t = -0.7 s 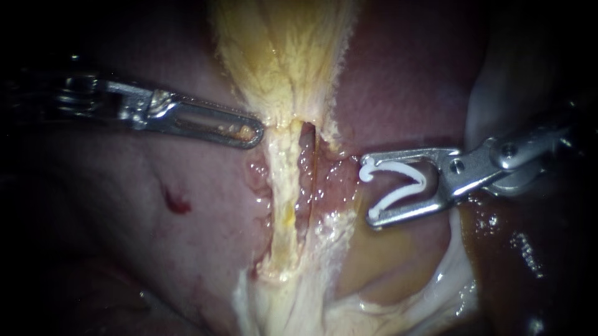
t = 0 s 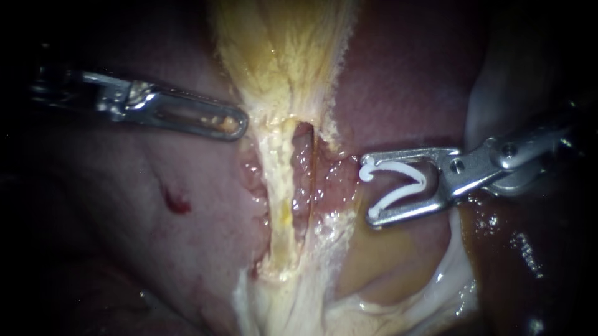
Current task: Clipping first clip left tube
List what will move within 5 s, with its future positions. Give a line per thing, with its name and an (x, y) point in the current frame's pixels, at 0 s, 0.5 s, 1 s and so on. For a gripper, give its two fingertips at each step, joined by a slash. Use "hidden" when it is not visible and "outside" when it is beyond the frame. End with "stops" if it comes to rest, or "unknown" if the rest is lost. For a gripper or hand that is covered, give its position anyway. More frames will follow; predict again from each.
white surgical clip: (392, 189) (388, 189) (385, 189) (362, 195) (333, 206) (313, 213) (306, 216) (300, 220) (288, 227) (273, 235) (259, 244)
pale yellow cystic duct: (280, 197) (271, 194) (262, 190) (262, 190) (263, 191) (264, 192) (265, 193) (265, 194) (263, 194) (258, 195) (254, 195)
left gripper: (247, 122)/(244, 129) (231, 115)/(229, 121) (216, 108)/(213, 113) (214, 108)/(212, 112) (216, 109)/(213, 113) (218, 110)/(215, 115) (219, 112)/(216, 116) (220, 113)/(217, 118) (221, 113)/(218, 118) stops
right gripper: (363, 160)/(370, 224) (359, 160)/(366, 224) (356, 160)/(362, 225) (333, 168)/(339, 231) (305, 179)/(309, 241) (286, 188)/(288, 247) (282, 193)/(282, 248) (277, 199)/(277, 253) (264, 206)/(264, 259) (246, 216)/(249, 267) (229, 226)/(235, 276)

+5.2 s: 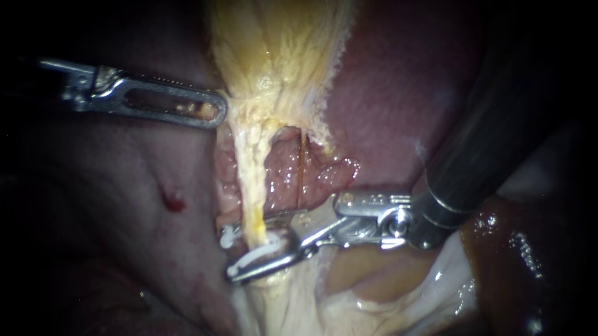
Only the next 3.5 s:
white surgical clip: (253, 247) (254, 254) (252, 264) (256, 261) stops
right gripper: (221, 230)/(229, 279) (221, 233)/(230, 287) (221, 246)/(234, 302) (224, 244)/(237, 300) (224, 245)/(236, 298) (223, 249)/(232, 290) (222, 254)/(227, 282) (221, 256)/(226, 274)

